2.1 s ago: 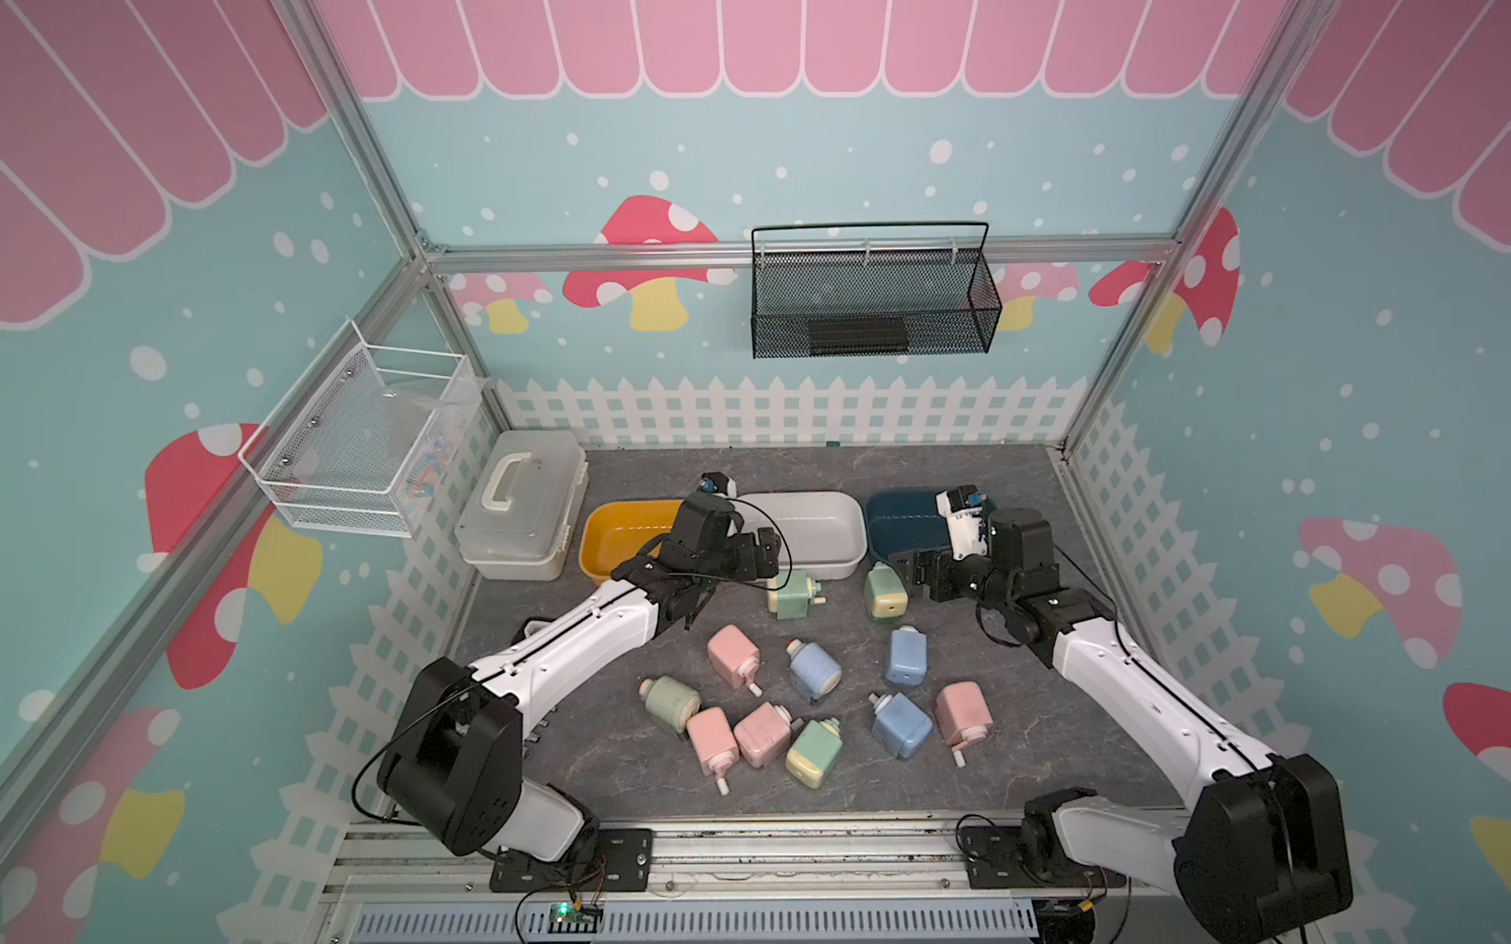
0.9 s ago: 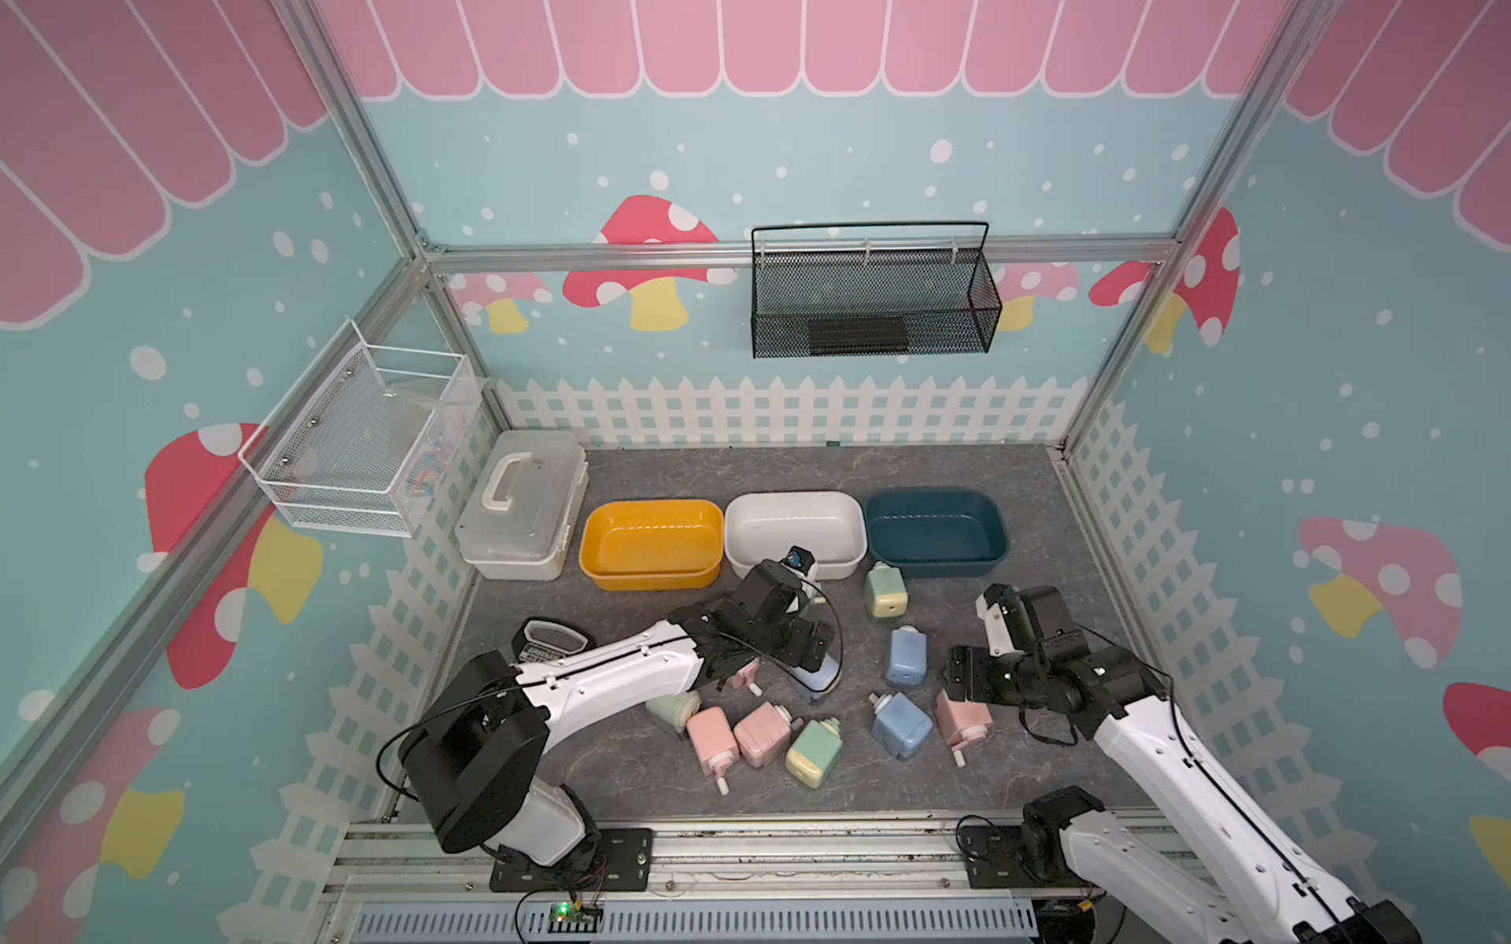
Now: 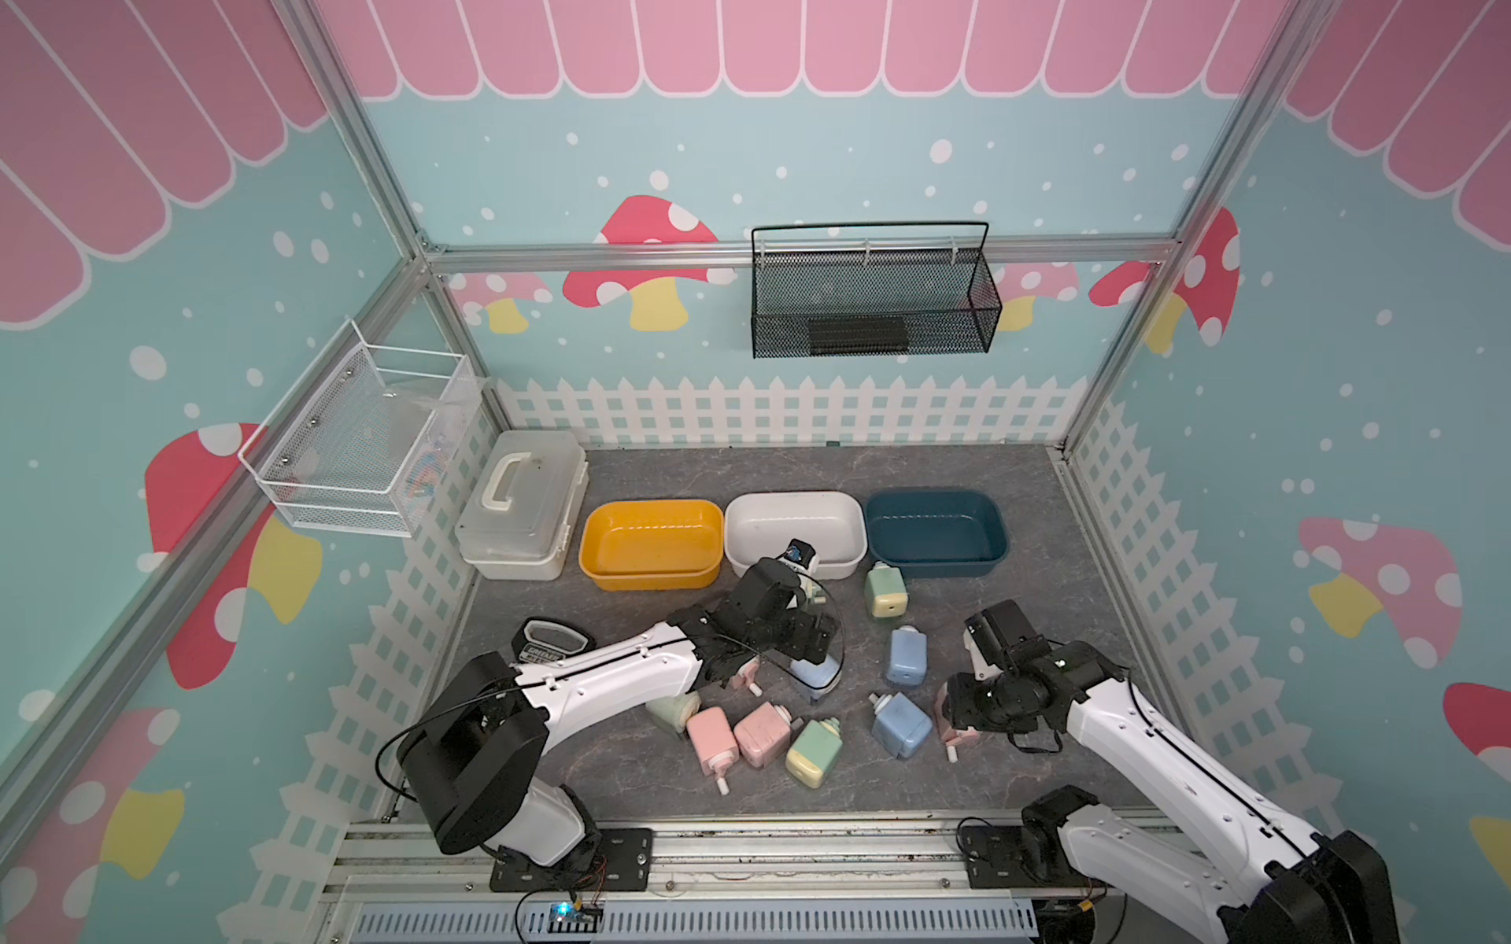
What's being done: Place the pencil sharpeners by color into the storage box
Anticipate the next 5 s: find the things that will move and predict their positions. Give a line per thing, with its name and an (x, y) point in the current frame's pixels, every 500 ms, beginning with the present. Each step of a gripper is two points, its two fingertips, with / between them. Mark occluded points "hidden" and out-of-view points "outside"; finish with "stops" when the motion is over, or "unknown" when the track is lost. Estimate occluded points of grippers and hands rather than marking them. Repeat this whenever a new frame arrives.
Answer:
pink pencil sharpener: (959, 710) (963, 708) (951, 625) (914, 550) (935, 514) (953, 511) (965, 524) (970, 533) stops
robot's left gripper: (785, 601)/(837, 626) (788, 594)/(841, 618) (785, 571)/(841, 584) (806, 560)/(863, 566) (827, 554)/(883, 558) (839, 539)/(895, 544) (842, 521)/(896, 528) (837, 522)/(889, 530) (830, 521)/(882, 528) (823, 532)/(874, 537) (823, 534)/(874, 538)
robot's right gripper: (947, 711)/(982, 714) (955, 707)/(989, 710) (939, 629)/(973, 627) (904, 559)/(936, 551) (926, 518)/(955, 512) (946, 513)/(976, 508) (956, 523)/(986, 521) stops

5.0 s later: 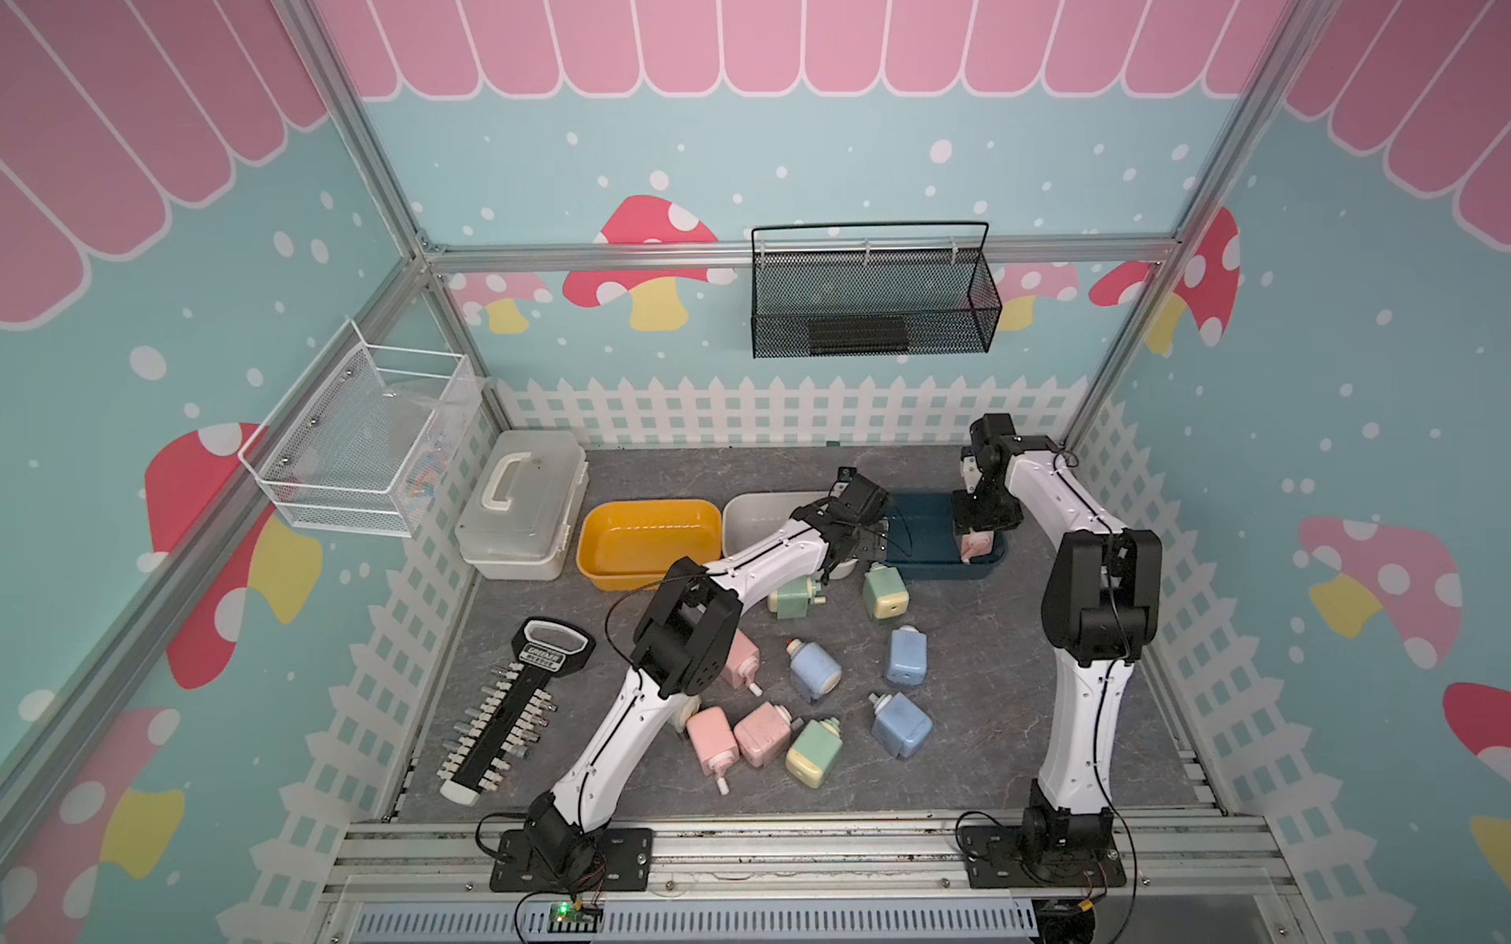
robot's left gripper: (823, 534)/(874, 538) (828, 540)/(879, 539) (835, 544)/(886, 540) (837, 544)/(890, 539) (815, 550)/(871, 547) (745, 582)/(802, 568) (696, 622)/(744, 584) (699, 646)/(741, 609) (707, 656)/(743, 625) (712, 659)/(736, 637) (708, 636)/(732, 613)
robot's right gripper: (961, 531)/(990, 528) (961, 534)/(999, 529) (956, 531)/(1008, 524) (966, 531)/(1018, 522) (959, 525)/(1014, 519) (947, 514)/(1002, 515) (937, 516)/(988, 518) (938, 519)/(989, 521) (938, 519)/(987, 521) (935, 522)/(984, 524) (920, 526)/(965, 523)

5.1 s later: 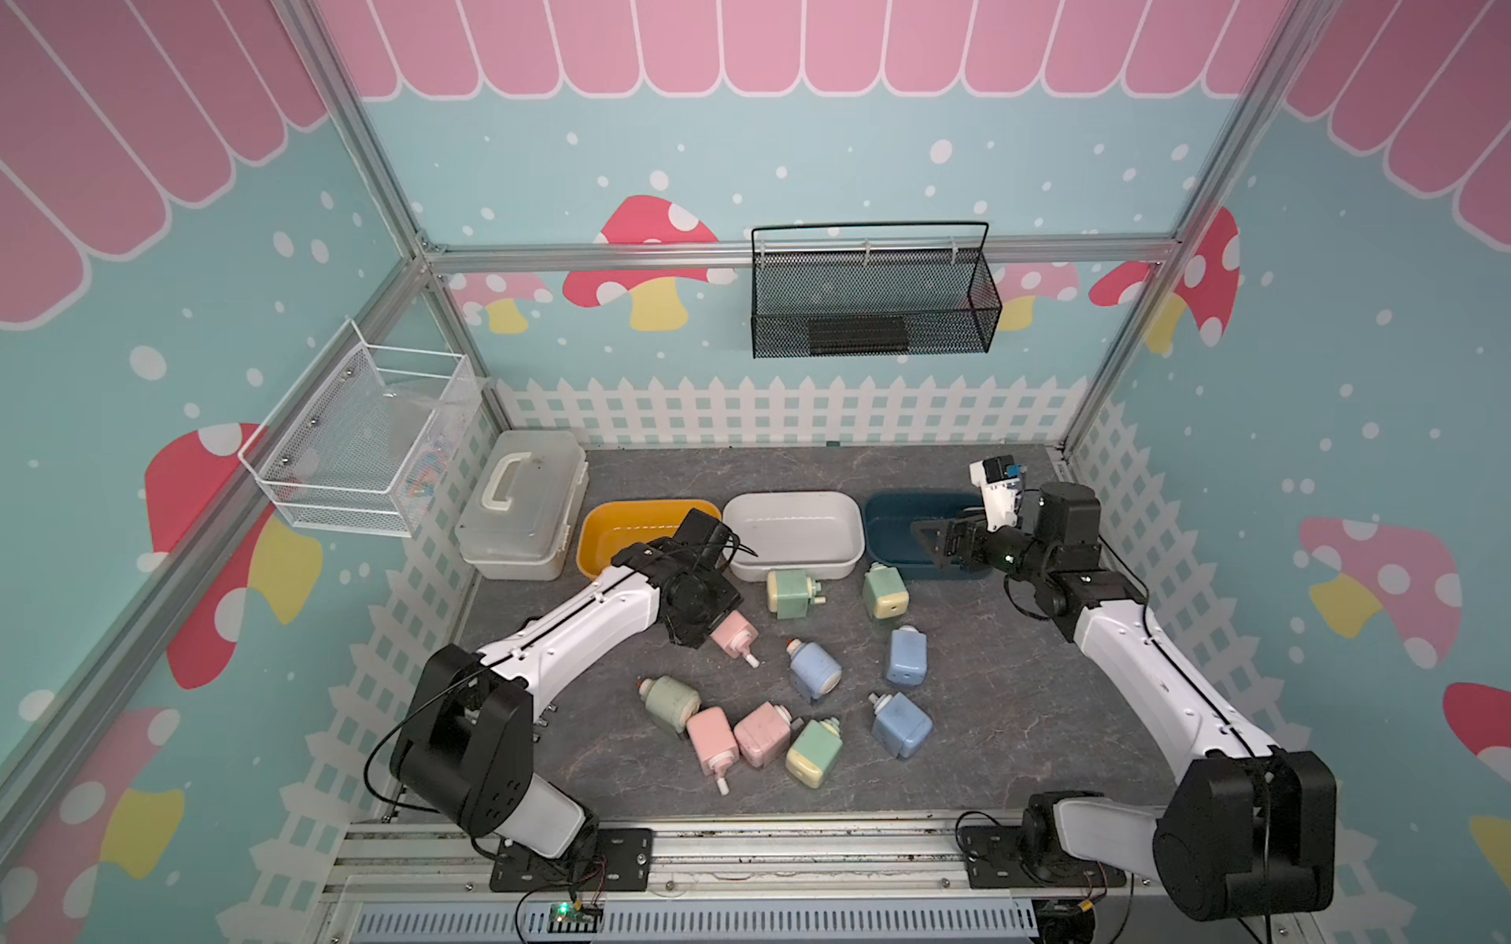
pink pencil sharpener: (730, 632) (750, 599) (783, 575) (818, 565) (824, 566) (825, 562) (830, 557) (883, 528) (915, 521) (928, 516) (940, 517)
robot's left gripper: (709, 630)/(732, 606) (730, 593)/(748, 564) (763, 580)/(774, 546) (796, 574)/(807, 540) (802, 575)/(812, 541) (802, 574)/(813, 540) (789, 549)/(827, 498) (762, 533)/(806, 501) (798, 529)/(848, 513) (828, 525)/(878, 515) (838, 528)/(887, 519)
robot's right gripper: (913, 526)/(956, 517) (851, 577)/(878, 527) (832, 609)/(847, 546) (819, 597)/(830, 546) (816, 594)/(826, 546) (816, 583)/(824, 549) (820, 573)/(832, 540) (874, 541)/(896, 523) (906, 522)/(934, 515) (920, 514)/(948, 509) (931, 513)/(960, 511)

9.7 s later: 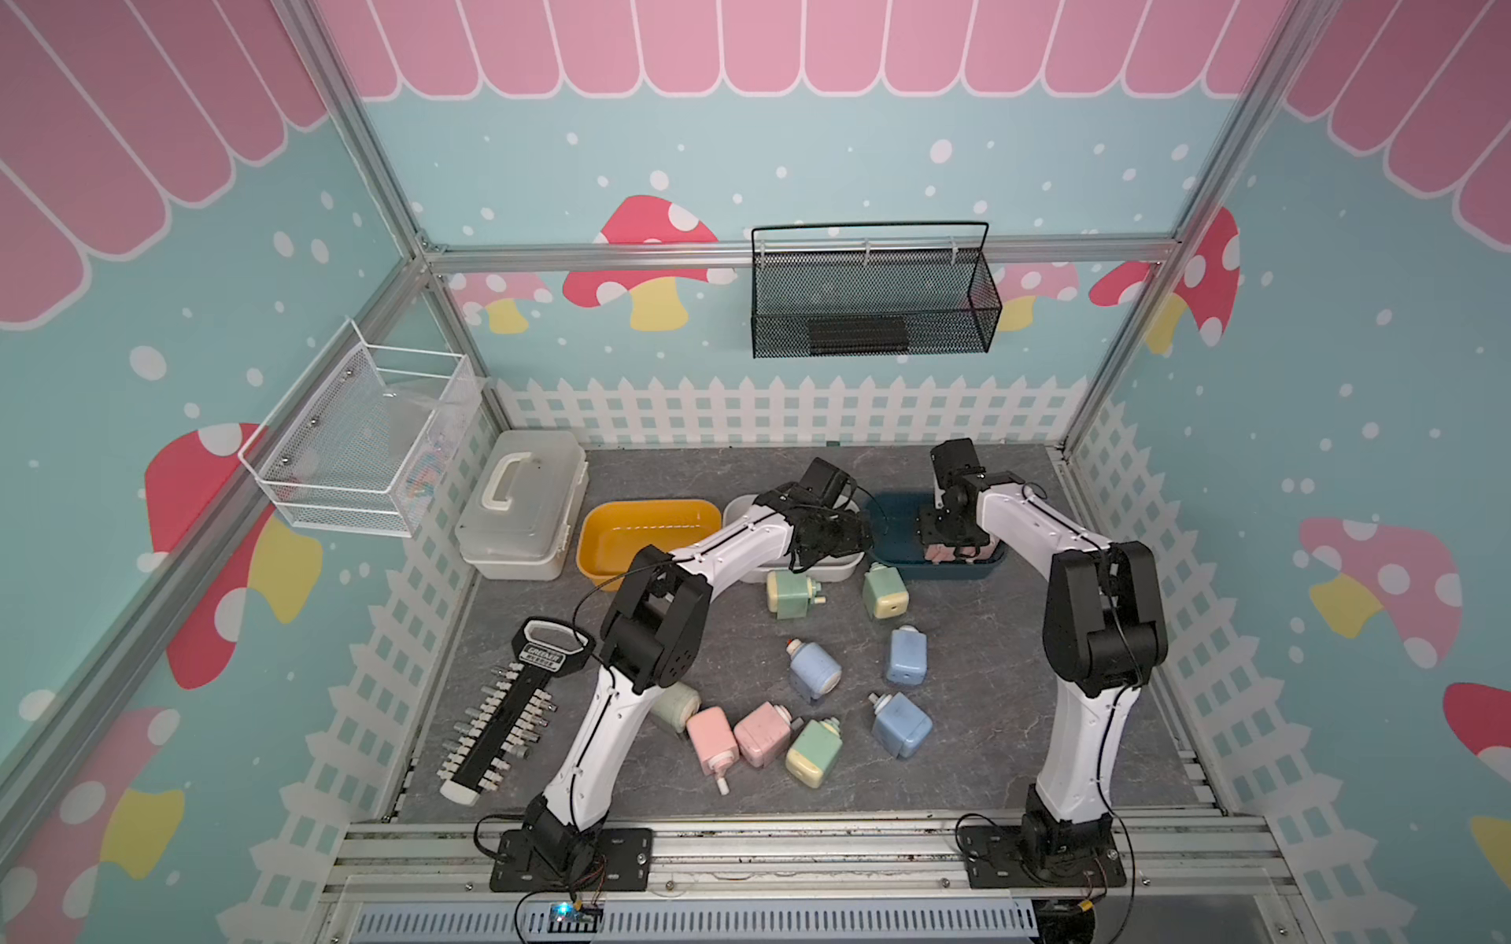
grey-green pencil sharpener: (670, 703) (670, 703) (670, 703) (670, 703) (670, 703) (670, 703) (647, 732) (623, 760) stops
robot's left gripper: (830, 552)/(875, 541) (829, 554)/(874, 543) (829, 554)/(874, 543) (829, 554)/(874, 543) (812, 547)/(861, 535) (733, 591)/(790, 577) (678, 689)/(737, 664) (672, 721)/(729, 689) (675, 735)/(730, 703) (679, 744)/(724, 717) (684, 739)/(717, 720)
robot's right gripper: (923, 536)/(964, 535) (907, 511)/(961, 510) (877, 525)/(923, 527) (875, 529)/(922, 532) (883, 508)/(932, 508) (900, 514)/(952, 511) (886, 521)/(933, 505) (875, 533)/(921, 514) stops

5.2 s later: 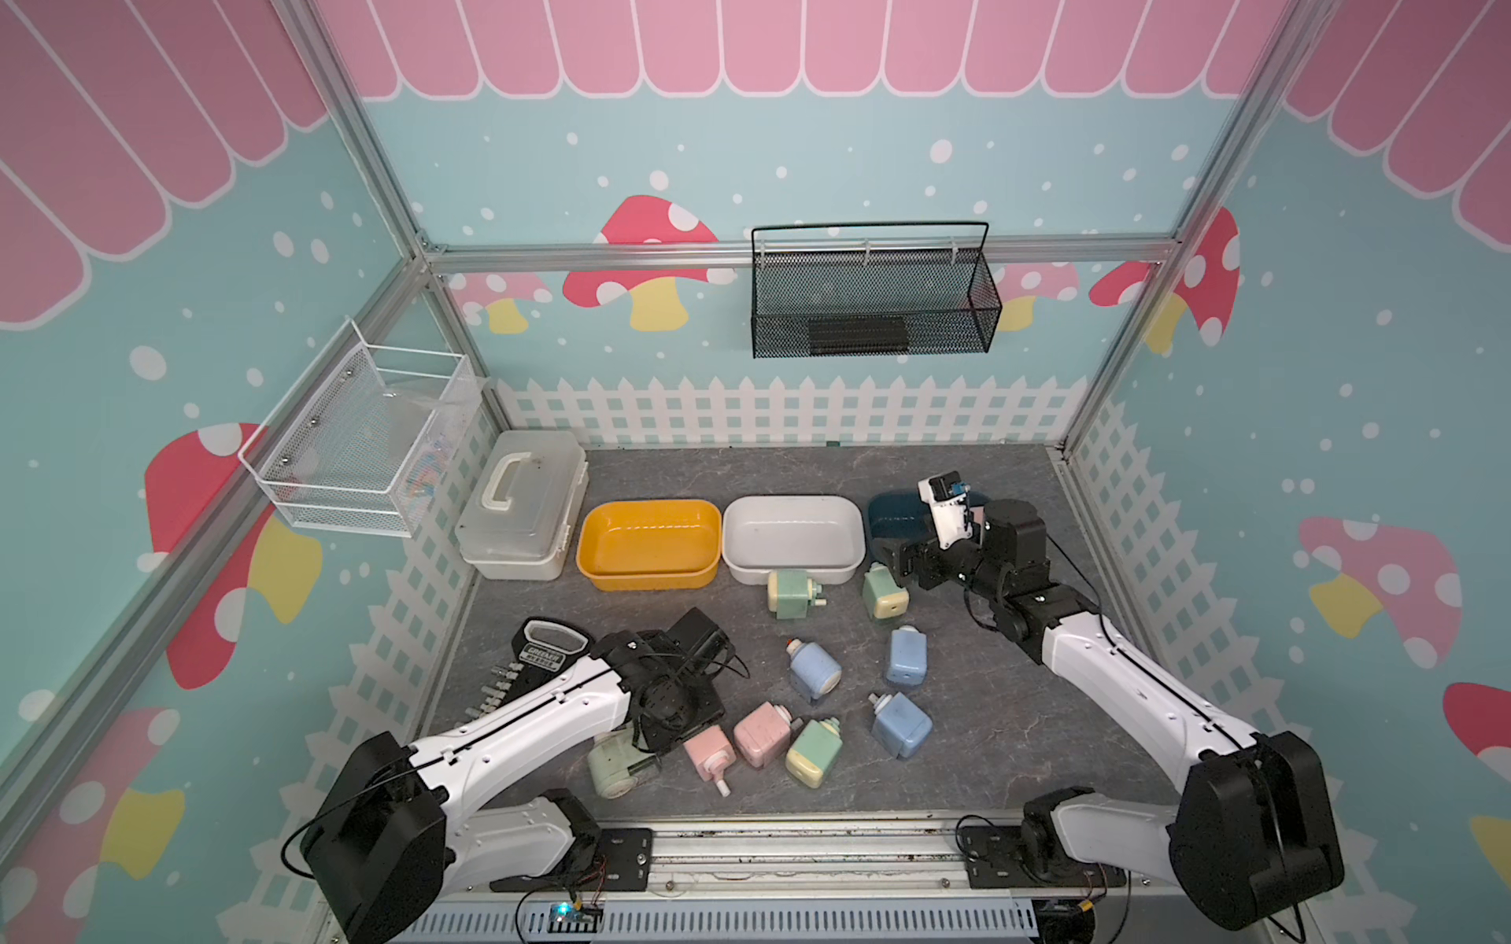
pink pencil sharpener: (708, 750) (695, 723) (694, 652) (731, 610) (756, 586) (760, 587) (759, 586) (758, 585) (812, 543) (863, 519) (900, 517)
robot's left gripper: (682, 738)/(715, 718) (670, 720)/(703, 700) (662, 648)/(688, 620) (698, 604)/(715, 572) (738, 598)/(753, 565) (740, 596)/(753, 563) (743, 594)/(755, 560) (729, 599)/(753, 545) (682, 572)/(721, 524) (718, 557)/(760, 522) (799, 538)/(850, 519)
robot's right gripper: (876, 541)/(923, 521) (857, 553)/(901, 524) (802, 608)/(828, 555) (802, 623)/(819, 559) (781, 621)/(791, 566) (763, 608)/(768, 569) (760, 602)/(765, 567) (761, 605)/(765, 569) (798, 564)/(813, 533) (855, 527)/(880, 509) (892, 512)/(921, 503)

